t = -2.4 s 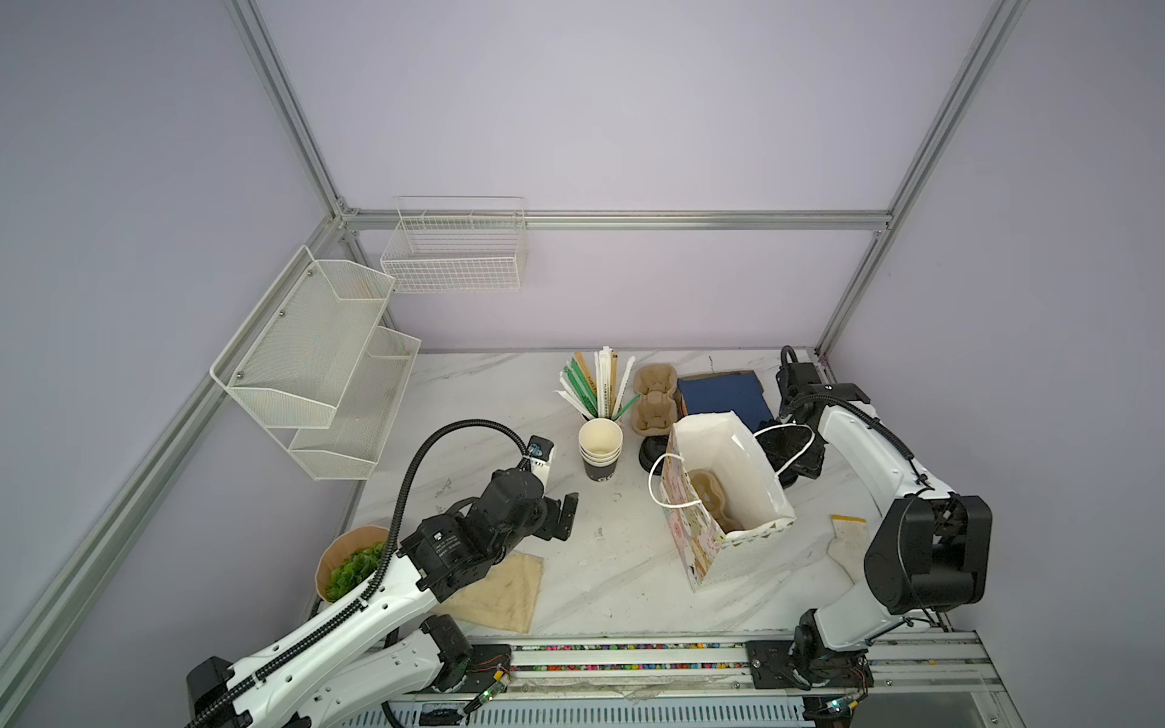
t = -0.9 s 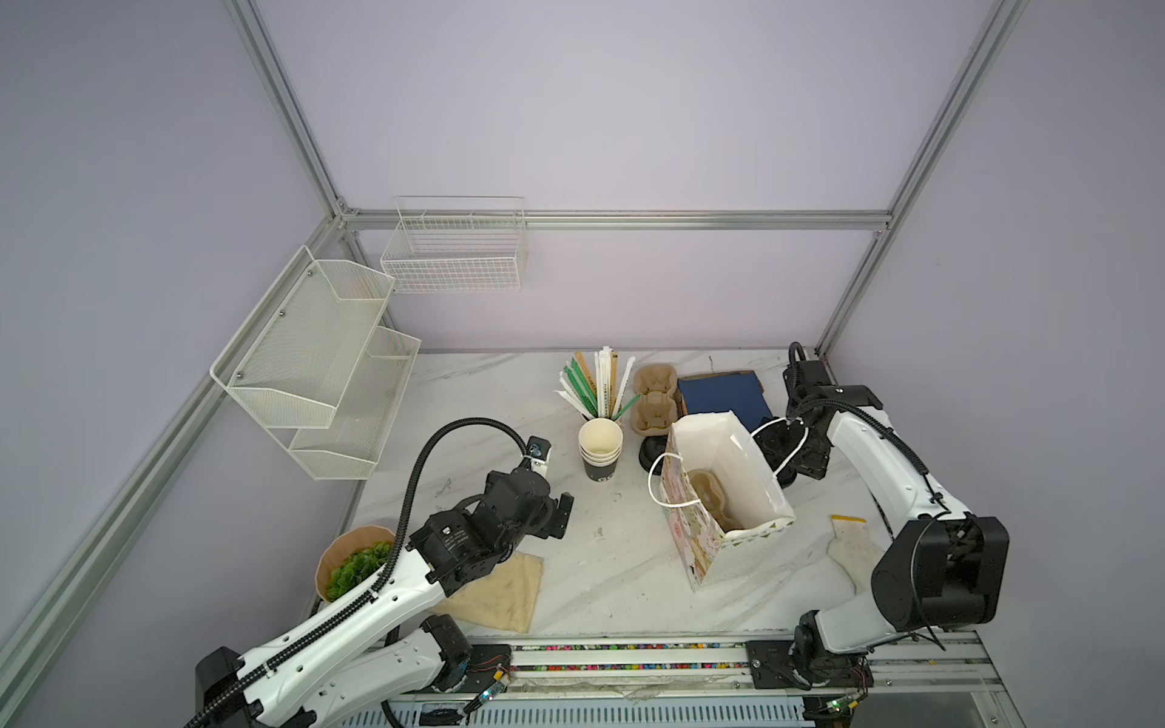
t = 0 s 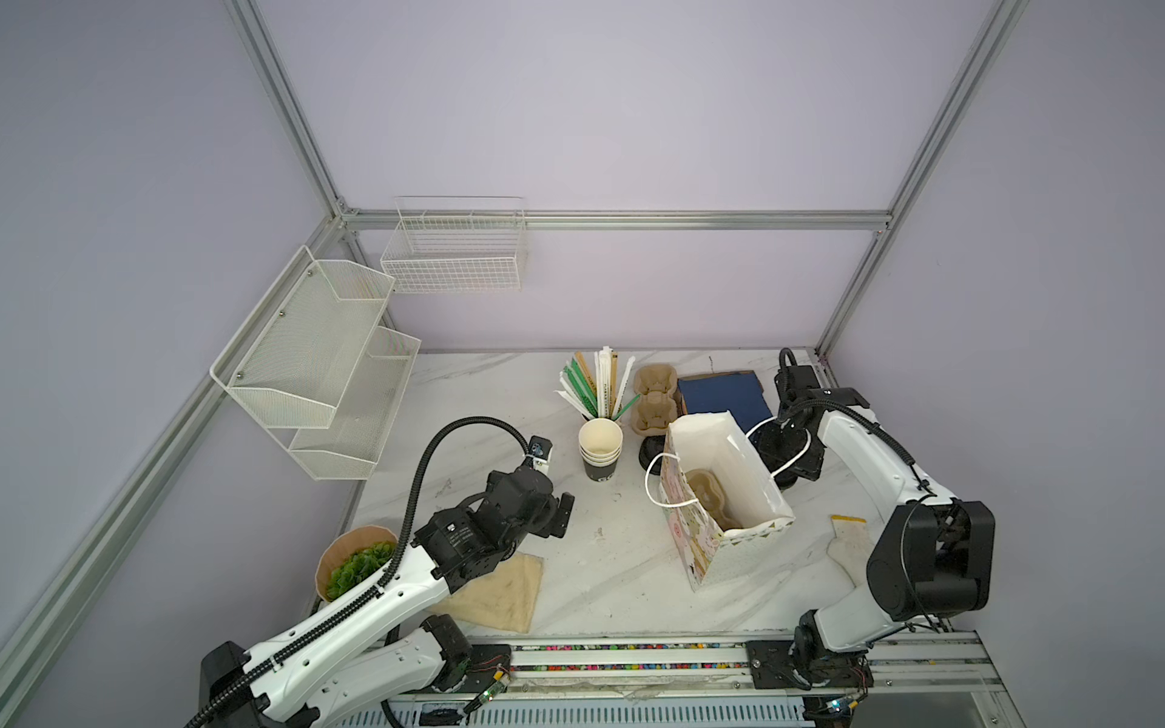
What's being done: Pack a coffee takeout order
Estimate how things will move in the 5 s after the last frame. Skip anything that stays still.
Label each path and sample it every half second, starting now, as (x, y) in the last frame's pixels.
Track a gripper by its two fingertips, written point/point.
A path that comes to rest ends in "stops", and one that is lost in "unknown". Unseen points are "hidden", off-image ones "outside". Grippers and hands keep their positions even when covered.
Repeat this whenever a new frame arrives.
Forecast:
green coffee cup with black lid: (783, 471) (783, 471) (783, 471) (788, 467) (794, 462) (808, 431) (826, 395) (803, 393) (779, 392) (759, 405) (747, 428)
robot's right gripper: (755, 456)/(794, 473) (756, 458)/(791, 473) (757, 458)/(791, 472) (766, 451)/(800, 466) (778, 442)/(815, 457) (803, 410)/(841, 429) (831, 376)/(871, 398) (818, 364)/(856, 385) (794, 368)/(830, 383) (769, 397)/(804, 408) (753, 418)/(787, 426)

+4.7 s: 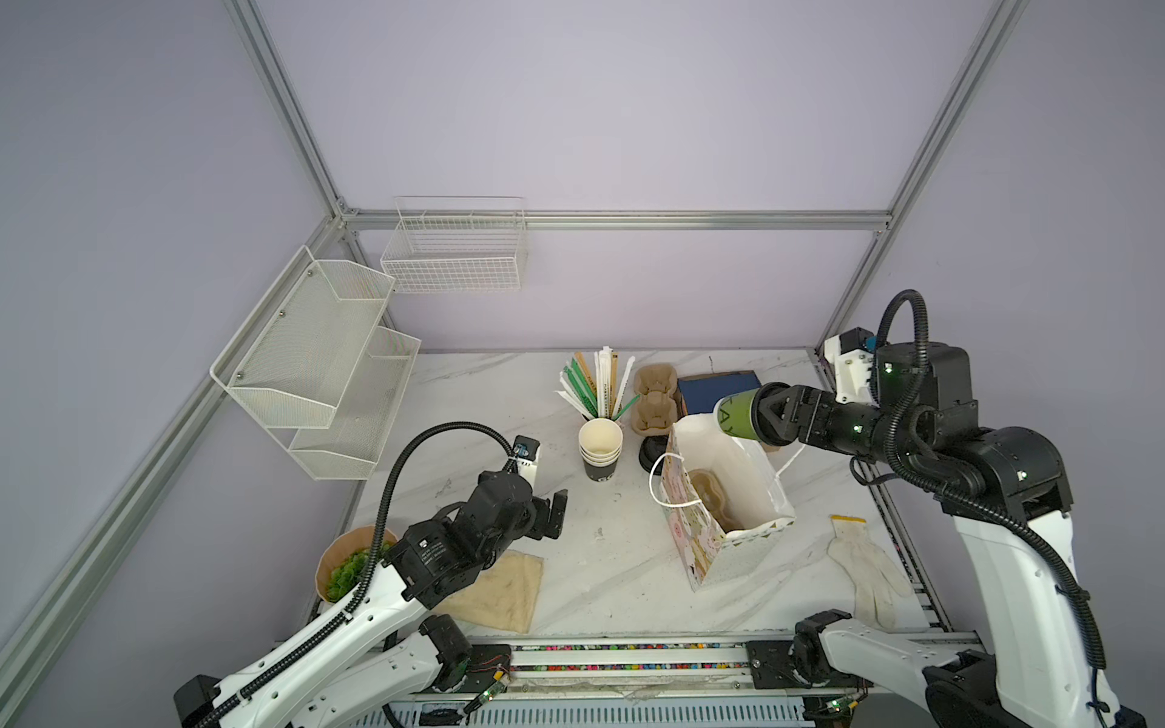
green coffee cup with black lid: (752, 415) (745, 437) (739, 447) (731, 454) (719, 478) (721, 496) (726, 507) hidden hidden hidden hidden
robot's right gripper: (761, 406)/(795, 415) (750, 426)/(785, 434) (743, 433)/(780, 440) (731, 441)/(769, 447) (707, 464)/(746, 467) (709, 487)/(748, 489) (707, 500)/(745, 499) (706, 510)/(743, 507) (710, 523)/(747, 518) stops

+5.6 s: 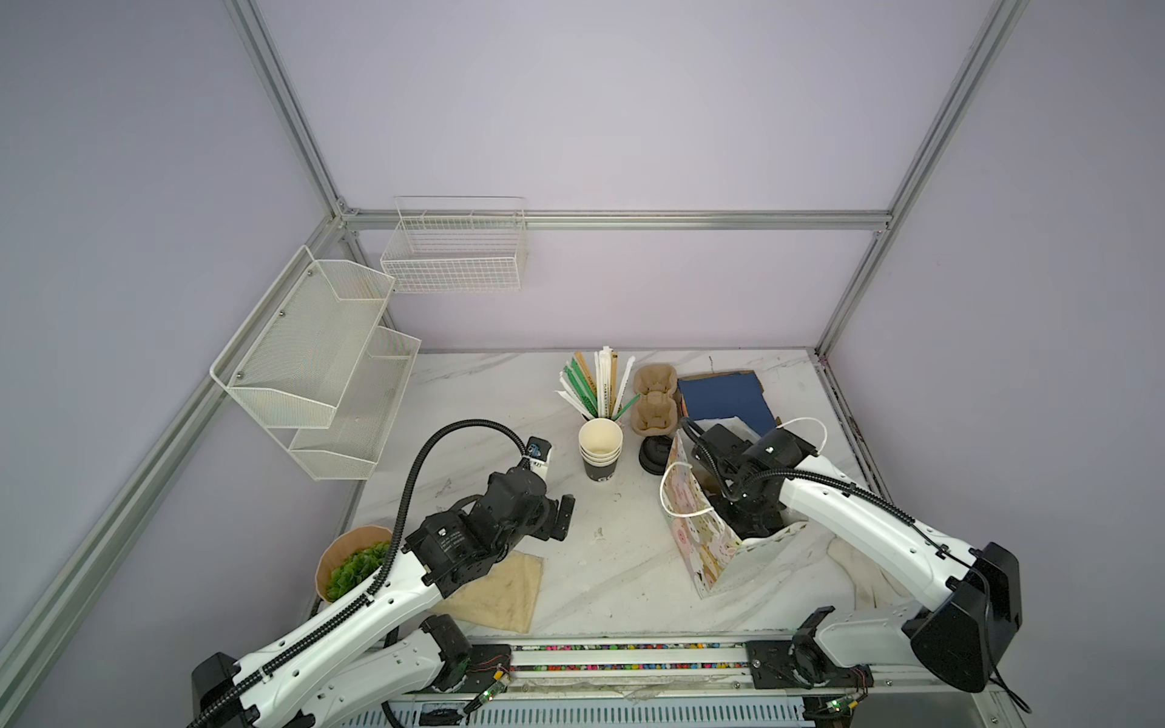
green coffee cup with black lid: hidden hidden hidden hidden (735, 526) (731, 523) (713, 508) (704, 496) stops
white patterned paper bag with handles: (734, 504) (734, 504) (733, 504) (731, 505) (730, 506) (727, 504) (715, 493) (709, 484) stops
robot's left gripper: (521, 481)/(571, 498) (521, 481)/(571, 498) (522, 481)/(571, 499) (522, 482)/(571, 499) (523, 482)/(572, 500) (523, 483)/(572, 500) (523, 483)/(572, 500) (523, 482)/(572, 500) (523, 482)/(572, 500) (535, 455)/(586, 470) (536, 409)/(576, 409)
robot's right gripper: (715, 536)/(752, 531) (713, 534)/(749, 530) (712, 531)/(748, 526) (708, 530)/(753, 523) (702, 522)/(753, 516) (694, 509)/(745, 503) (677, 489)/(726, 482) (670, 467)/(719, 460) (661, 435)/(711, 429) (660, 386)/(711, 383) (687, 378)/(738, 377)

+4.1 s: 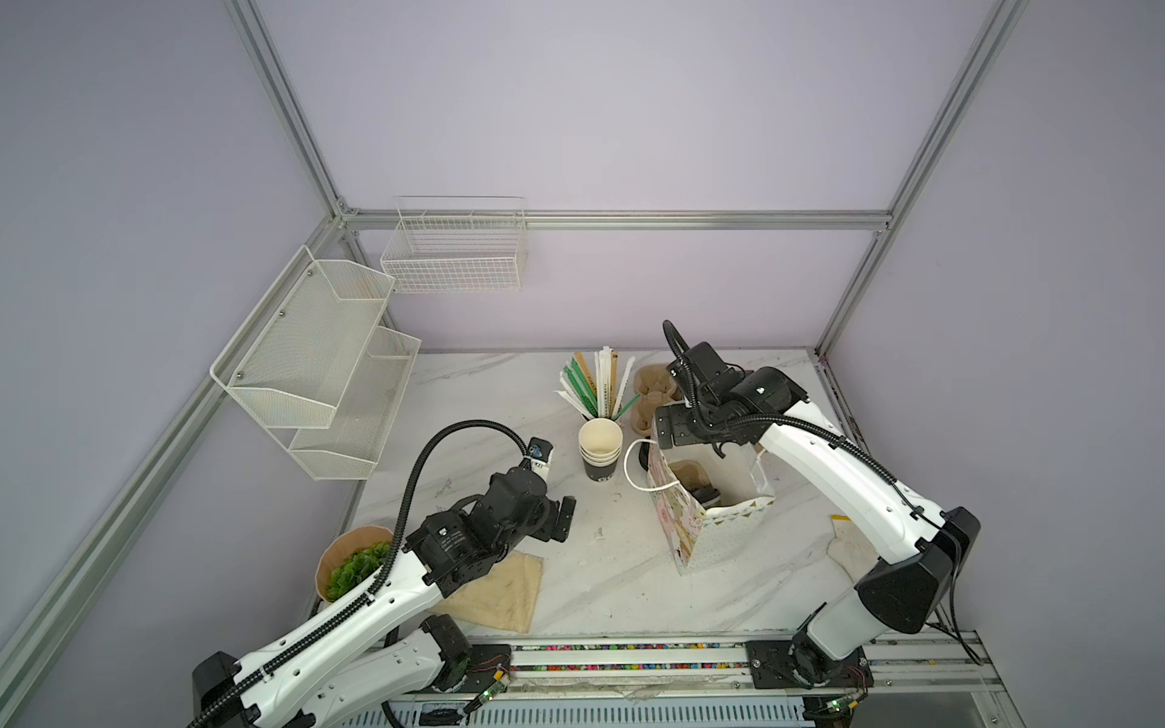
white wrapped straw: (577, 406) (577, 406) (577, 406) (577, 406) (577, 406) (577, 406) (579, 406) (581, 404) (573, 393) (625, 381) (681, 420)
robot's left gripper: (523, 482)/(572, 500) (537, 441)/(588, 454) (540, 409)/(578, 408) (548, 414)/(578, 411) (555, 400)/(574, 397) (561, 391)/(572, 389) (564, 388)/(570, 387) (565, 380)/(566, 379) (553, 361)/(555, 361) (592, 340)/(593, 341) (675, 398)/(677, 399)
robot's right gripper: (661, 431)/(710, 425) (666, 381)/(718, 379) (690, 378)/(741, 377) (688, 390)/(738, 387) (687, 397)/(735, 392) (682, 404)/(730, 399) (681, 402)/(728, 396) (681, 402)/(728, 396) (680, 400)/(728, 394) (694, 385)/(745, 385) (745, 366)/(798, 377)

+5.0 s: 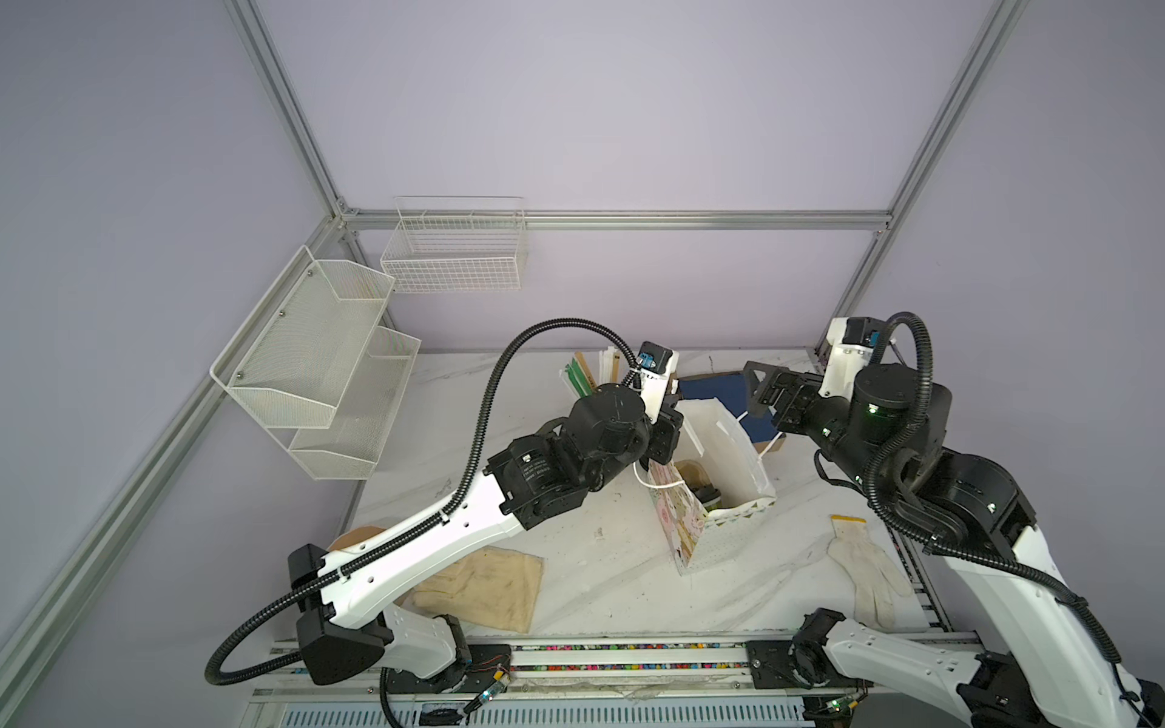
dark blue napkin: (728, 406) (728, 406) (728, 406) (728, 406) (728, 406) (728, 406) (728, 406) (728, 404) (732, 394) (742, 373) (764, 340)
robot's left gripper: (675, 398)/(677, 399) (689, 409)/(700, 416) (648, 381)/(697, 408) (562, 364)/(622, 383) (525, 413)/(581, 430) (516, 426)/(571, 444) stops
robot's right gripper: (745, 366)/(798, 377) (750, 372)/(803, 384) (733, 358)/(788, 373) (750, 329)/(797, 352) (747, 360)/(785, 384) (732, 395)/(763, 416) (731, 412)/(750, 425) (735, 412)/(748, 420) (740, 407)/(745, 410) (745, 395)/(746, 396) (779, 343)/(781, 344)

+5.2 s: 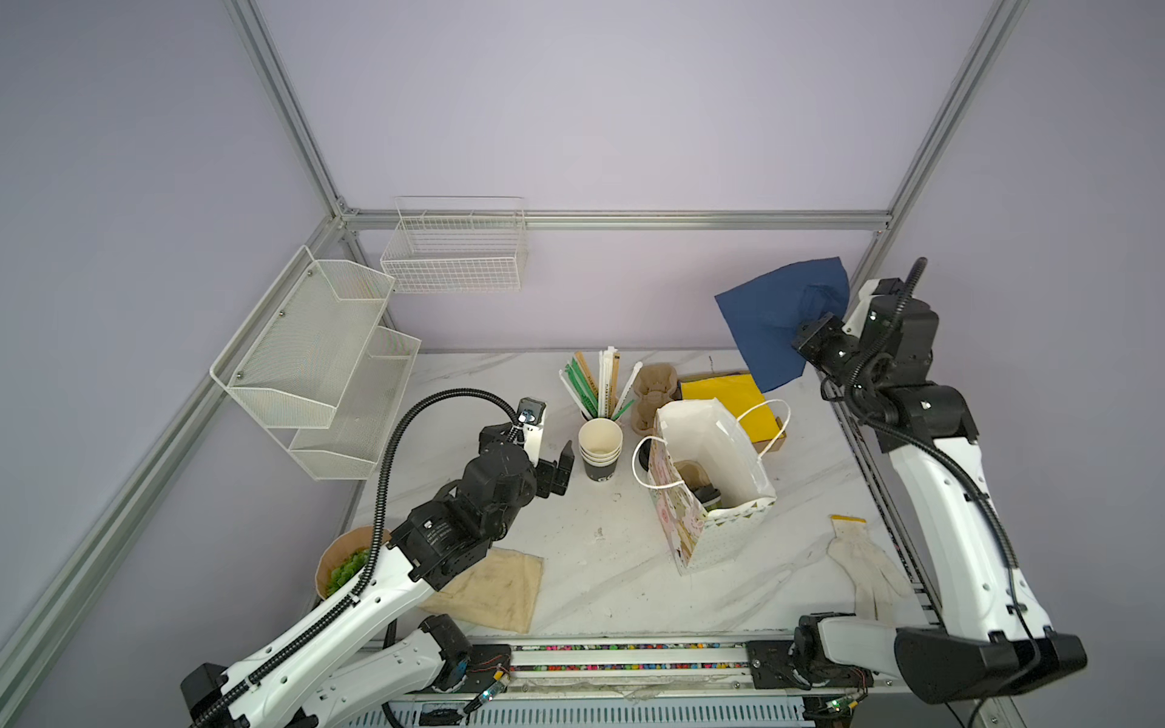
dark blue napkin: (783, 318) (740, 352) (688, 403) (697, 439) (700, 456) stops
robot's left gripper: (515, 424)/(569, 443) (516, 425)/(570, 444) (514, 425)/(569, 443) (515, 425)/(569, 444) (520, 427)/(573, 446) (519, 427)/(573, 446) (496, 427)/(553, 439) (436, 427)/(490, 414) (414, 443)/(464, 424) (416, 461)/(464, 444) (423, 464)/(469, 450)
robot's right gripper: (799, 325)/(801, 326) (780, 344)/(782, 344) (717, 406)/(719, 407) (707, 450)/(708, 451) (701, 434)/(710, 436) (688, 433)/(697, 434) (694, 370)/(743, 376) (805, 332)/(850, 362) (843, 385)/(876, 424) (789, 425)/(833, 450) (754, 428)/(799, 441)

